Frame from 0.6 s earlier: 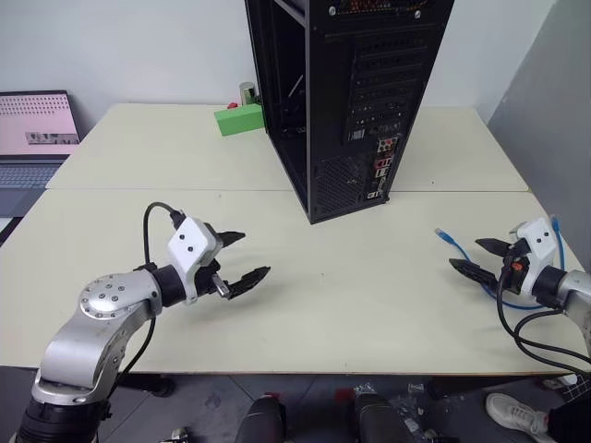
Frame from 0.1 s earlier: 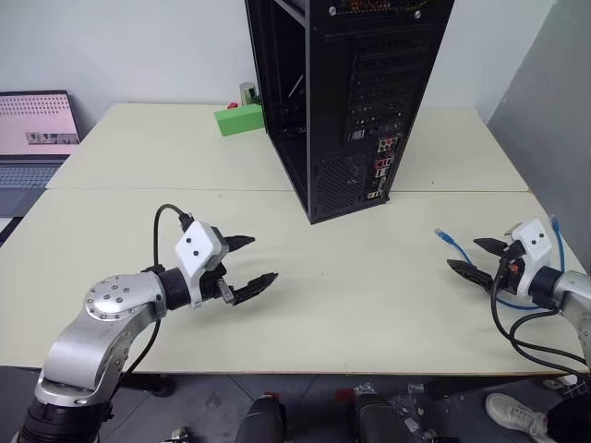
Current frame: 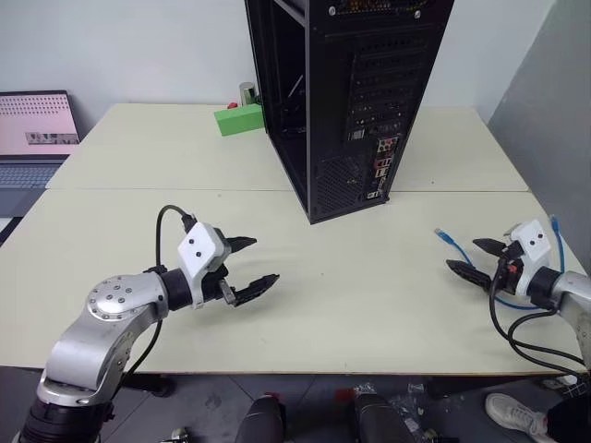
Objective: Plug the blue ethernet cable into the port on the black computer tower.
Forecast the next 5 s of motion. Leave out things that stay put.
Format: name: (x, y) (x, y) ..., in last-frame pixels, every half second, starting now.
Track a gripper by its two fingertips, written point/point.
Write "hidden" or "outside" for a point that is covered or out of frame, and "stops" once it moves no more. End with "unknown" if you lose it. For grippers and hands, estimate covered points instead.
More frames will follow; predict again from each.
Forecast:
blue ethernet cable: (513, 271) (513, 271) (513, 271) (513, 271) (513, 271) (473, 277) (440, 283) (438, 285) (436, 287) (435, 287) (430, 281)
left gripper: (258, 240)/(280, 275) (282, 237)/(302, 275) (310, 236)/(328, 275) (344, 236)/(358, 278) (352, 237)/(365, 279) (342, 245)/(350, 285) (335, 253)/(339, 290) (337, 263)/(340, 289) (339, 273)/(340, 288) (341, 273)/(341, 283) (340, 258)/(335, 271)
right gripper: (472, 241)/(445, 260) (462, 236)/(436, 253) (454, 232)/(429, 247) (454, 234)/(433, 247) (449, 239)/(442, 244) (399, 254)/(395, 261) (359, 266)/(357, 275) (359, 265)/(356, 278) (358, 263)/(354, 282) (364, 256)/(360, 282) (349, 255)/(344, 278)

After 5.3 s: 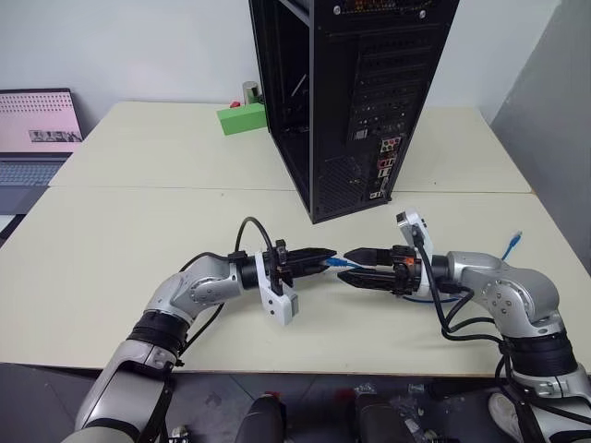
blue ethernet cable: (428, 278) (433, 275) (439, 271) (447, 262) (453, 239) (453, 235) (452, 234) (452, 234) (450, 234) (448, 232) (445, 230)
left gripper: (337, 252)/(331, 266) (334, 243)/(336, 263) (331, 234)/(342, 261) (333, 218)/(355, 246) (325, 195)/(355, 211) (325, 191)/(354, 210) stops
right gripper: (343, 255)/(337, 274) (353, 246)/(349, 260) (364, 236)/(361, 245) (380, 217)/(378, 221) (391, 176)/(387, 181) (394, 172)/(390, 176) (392, 171)/(387, 175) (391, 171)/(386, 175) (389, 170)/(385, 175) (387, 168)/(383, 173) (384, 166)/(379, 171)

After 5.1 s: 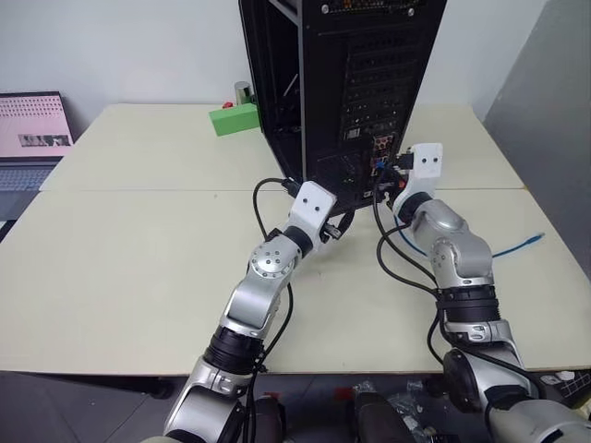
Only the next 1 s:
right gripper: (383, 165)/(379, 171) (390, 162)/(377, 174) (411, 171)/(380, 181)

